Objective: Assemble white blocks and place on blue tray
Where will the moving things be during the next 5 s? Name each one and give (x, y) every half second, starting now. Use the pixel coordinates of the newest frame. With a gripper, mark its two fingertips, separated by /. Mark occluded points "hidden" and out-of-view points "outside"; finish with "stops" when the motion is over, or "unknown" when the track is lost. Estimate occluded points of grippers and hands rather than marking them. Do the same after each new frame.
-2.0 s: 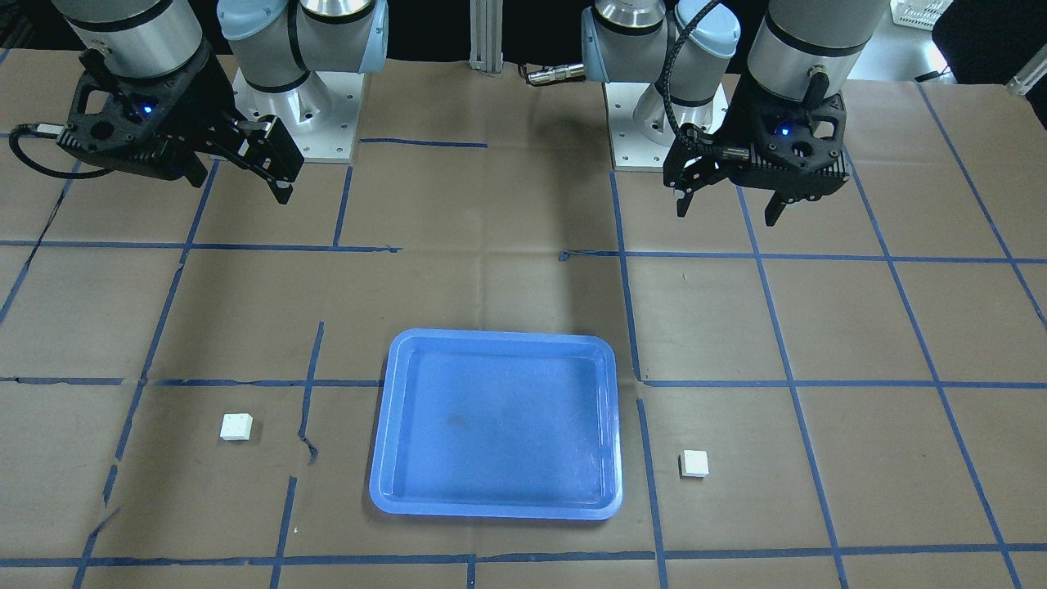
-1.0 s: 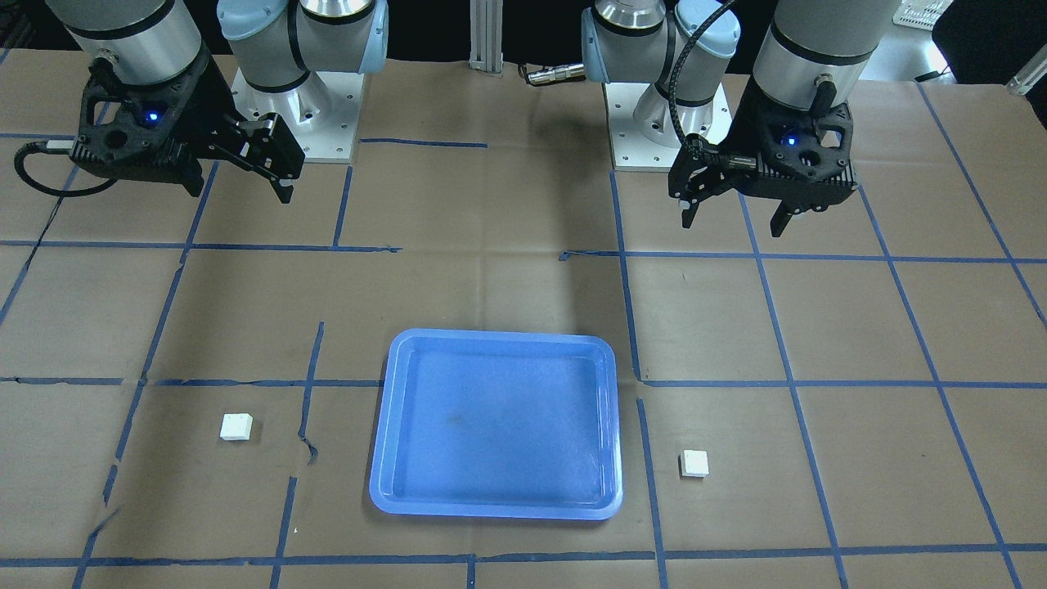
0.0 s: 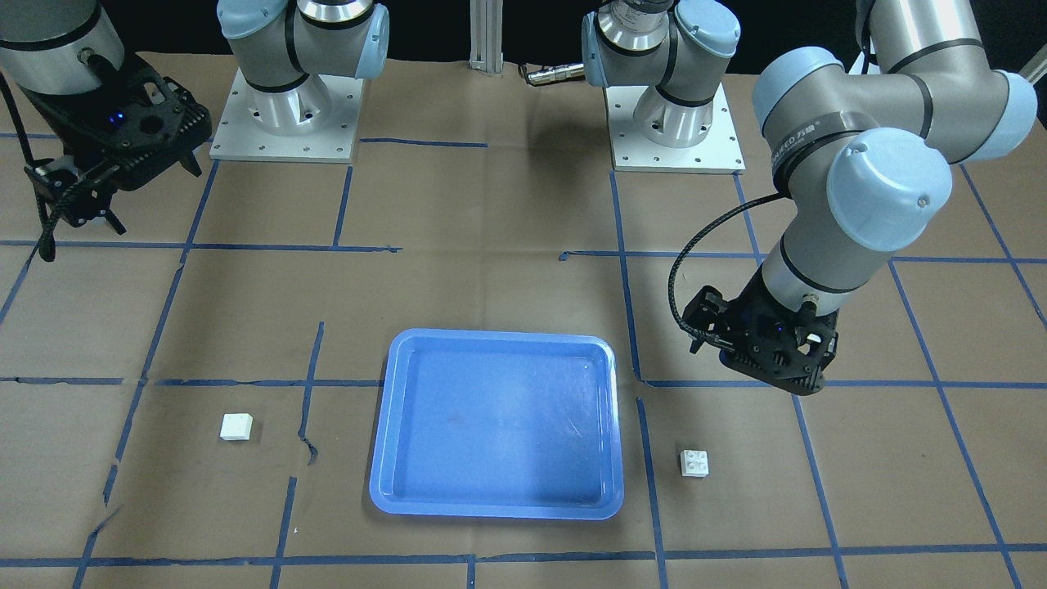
white block: (237, 427) (237, 427) (237, 427) (237, 427) (237, 427) (237, 427) (237, 427) (237, 426) (237, 423) (220, 425) (195, 430)
white studded block: (694, 465) (694, 465) (694, 465) (694, 465) (694, 465) (694, 465) (694, 465) (669, 457) (602, 436) (553, 425) (514, 419)
robot's left gripper: (767, 375)/(696, 348) (741, 424)/(693, 372) (725, 466)/(706, 403) (710, 489)/(708, 427) (699, 496)/(701, 435) (694, 493)/(696, 437) (694, 482)/(694, 450) (686, 474)/(686, 450) (612, 451)/(612, 426) (538, 435)/(541, 412) (512, 433)/(515, 411)
robot's right gripper: (194, 177)/(123, 229) (151, 209)/(104, 276) (138, 250)/(112, 322) (172, 326)/(156, 396) (215, 377)/(203, 440) (234, 390)/(223, 450) (241, 388)/(231, 446) (241, 397)/(232, 444) (241, 410)/(236, 437) (230, 419)/(225, 443) (200, 421)/(193, 446)

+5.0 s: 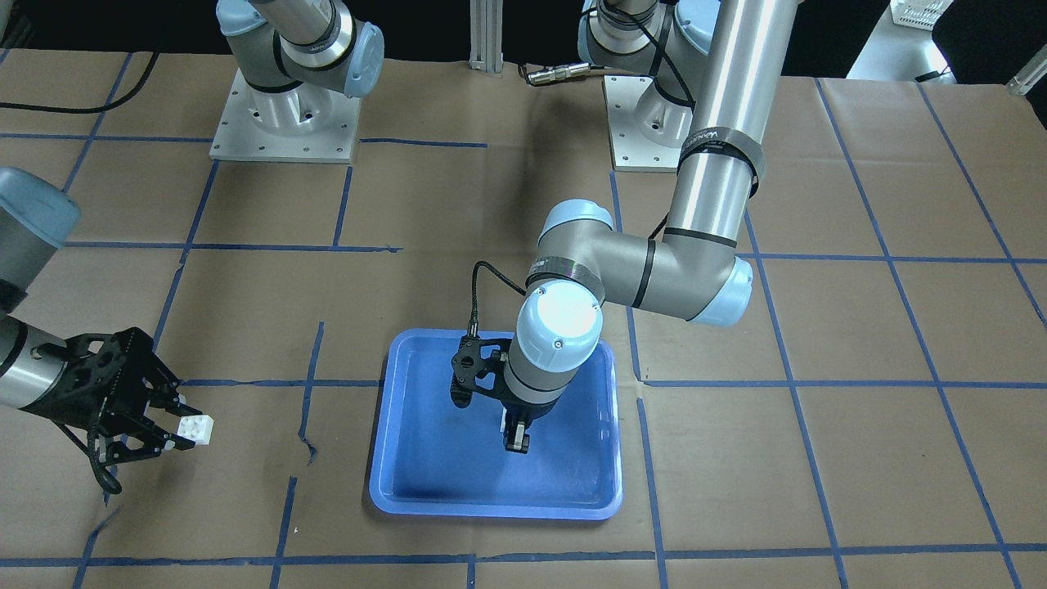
white block: (195, 430) (204, 417) (213, 403) (222, 389) (262, 388) (306, 389) (358, 391) (436, 387) (465, 392) (471, 401) (476, 407)
robot's left gripper: (512, 433)/(515, 411) (511, 430)/(513, 407) (512, 439)/(517, 389) (513, 440)/(518, 387) (538, 405)/(538, 347) (594, 323)/(583, 261) (661, 280)/(615, 222) (735, 268)/(661, 230) (776, 257)/(691, 243) stops
robot's right gripper: (200, 421)/(193, 446) (196, 396)/(186, 424) (208, 384)/(199, 411) (227, 379)/(219, 405) (258, 376)/(252, 402) (305, 379)/(300, 405) (366, 379)/(360, 403) (448, 372)/(443, 396) (475, 386)/(470, 408) (476, 396)/(472, 418) (478, 398)/(474, 420)

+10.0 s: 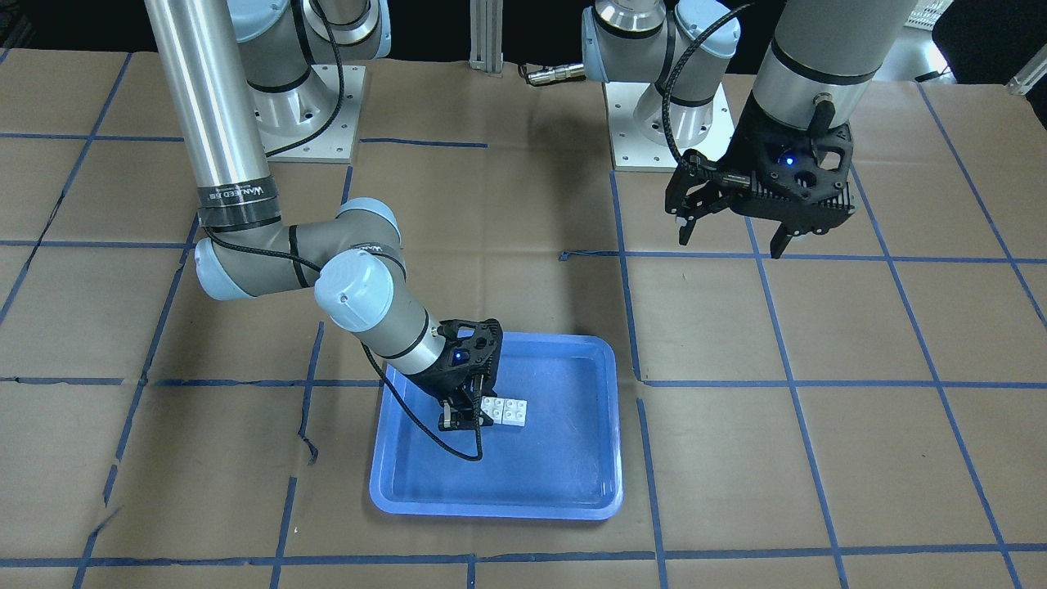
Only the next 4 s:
robot's right gripper: (494, 400)/(490, 423) (494, 393)/(488, 428) (490, 385)/(480, 440) (473, 379)/(459, 438) (402, 352)/(370, 412) (336, 315)/(270, 356) (294, 269)/(210, 285) (277, 233)/(189, 236) (269, 219)/(180, 218)

